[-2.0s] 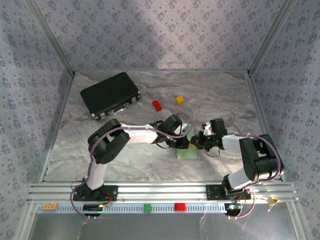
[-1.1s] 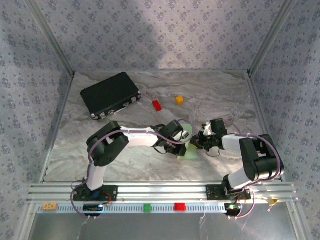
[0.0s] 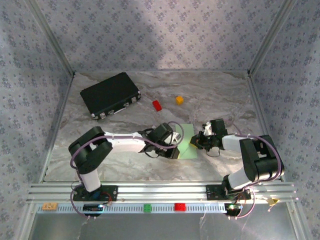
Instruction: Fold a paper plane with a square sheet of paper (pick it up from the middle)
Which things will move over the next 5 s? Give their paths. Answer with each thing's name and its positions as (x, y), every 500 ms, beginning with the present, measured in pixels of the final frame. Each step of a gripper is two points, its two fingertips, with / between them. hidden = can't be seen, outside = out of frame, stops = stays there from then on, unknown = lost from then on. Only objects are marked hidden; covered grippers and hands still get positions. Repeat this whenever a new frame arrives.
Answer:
robot's left gripper: (177, 156)/(178, 156) (182, 153)/(182, 153) (182, 153)/(182, 153) (183, 153)/(183, 153) (182, 154)/(182, 154) (182, 143)/(183, 143) (181, 146)/(182, 146) stops
robot's right gripper: (190, 143)/(190, 143) (190, 143)/(190, 143) (185, 146)/(186, 146) (192, 140)/(192, 140) (198, 134)/(198, 134) (194, 149)/(196, 151) (192, 156)/(196, 158) (188, 149)/(194, 153) (190, 148)/(196, 152) (189, 149)/(196, 154) (187, 144)/(193, 149)

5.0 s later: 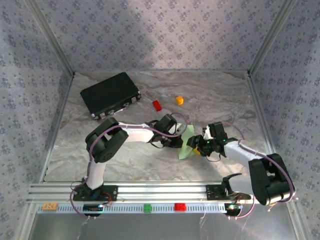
light green paper: (186, 141) (186, 141) (185, 142) (185, 143) (186, 144) (191, 142) (196, 145) (197, 147) (198, 145) (192, 143) (178, 145)
robot's left gripper: (181, 146)/(182, 146) (181, 146)/(182, 146) (181, 146)/(182, 147) (179, 145)/(181, 146) (169, 136)/(171, 136) (139, 129)/(147, 130) (131, 133)/(141, 133) (125, 134)/(141, 133) (115, 136)/(130, 130) (101, 144)/(116, 135) (112, 143)/(123, 137)
robot's right gripper: (187, 144)/(193, 149) (187, 139)/(192, 143) (190, 140)/(192, 142) (191, 140)/(191, 140) (191, 142)/(191, 142) (194, 137)/(195, 137) (200, 141)/(200, 141) (200, 143)/(200, 143) (201, 134)/(202, 134) (187, 137)/(188, 137) (168, 139)/(174, 139)

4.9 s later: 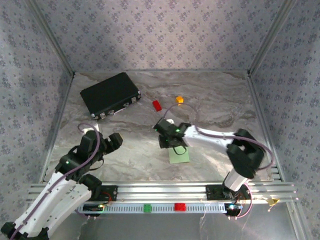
light green paper: (178, 145) (178, 145) (178, 145) (178, 145) (178, 145) (178, 145) (178, 145) (178, 145) (177, 144) (173, 142) (170, 141)
robot's left gripper: (107, 144)/(119, 137) (136, 145)/(142, 143) (153, 140)/(159, 138) (156, 142)/(162, 139) (162, 144)/(168, 141) (166, 145)/(171, 144) (167, 146)/(171, 144) (170, 147)/(173, 146) (171, 145)/(171, 145) (165, 142)/(165, 142) (164, 142)/(164, 142)
robot's right gripper: (163, 142)/(171, 141) (186, 143)/(187, 143) (186, 143)/(186, 143) (184, 145)/(185, 145) (185, 148)/(185, 148) (185, 147)/(185, 147) (185, 147)/(185, 147) (185, 147)/(185, 147) (184, 146)/(186, 147) (175, 149)/(184, 146) (166, 162)/(171, 153)

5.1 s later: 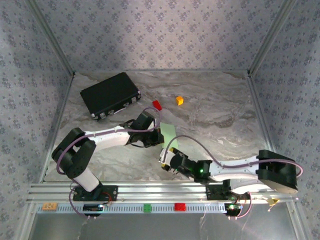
robot's left gripper: (164, 142)/(164, 142) (163, 143)/(163, 143) (163, 143)/(163, 143) (163, 142)/(163, 142) (157, 143)/(164, 140) (152, 141)/(159, 138) (151, 137)/(156, 135) (157, 133)/(160, 132) (163, 135)/(165, 135) stops
robot's right gripper: (164, 161)/(169, 152) (163, 157)/(167, 151) (166, 155)/(168, 152) (167, 153)/(167, 153) (168, 154)/(168, 153) (168, 152)/(168, 152) (166, 152)/(167, 152) (162, 154)/(162, 154) (163, 155)/(163, 155) (167, 152)/(167, 152) (170, 151)/(170, 151)

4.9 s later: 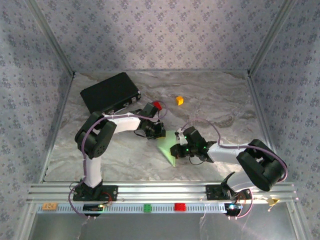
robot's left gripper: (164, 137)/(165, 137) (164, 137)/(165, 137) (164, 137)/(165, 137) (164, 137)/(165, 137) (164, 137)/(165, 137) (164, 137)/(165, 137) (164, 137)/(165, 137) (164, 137)/(165, 137) (163, 137)/(165, 136) (160, 133)/(160, 133) (164, 147)/(164, 147)

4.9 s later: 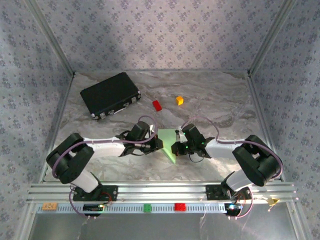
robot's right gripper: (172, 150)/(172, 150) (172, 150)/(172, 150) (172, 149)/(172, 149) (173, 149)/(174, 149) (170, 152)/(170, 152) (164, 157)/(164, 157) (167, 159)/(168, 159) (170, 161)/(171, 161) (166, 155)/(166, 155) (170, 161)/(171, 161) (173, 164)/(174, 164)

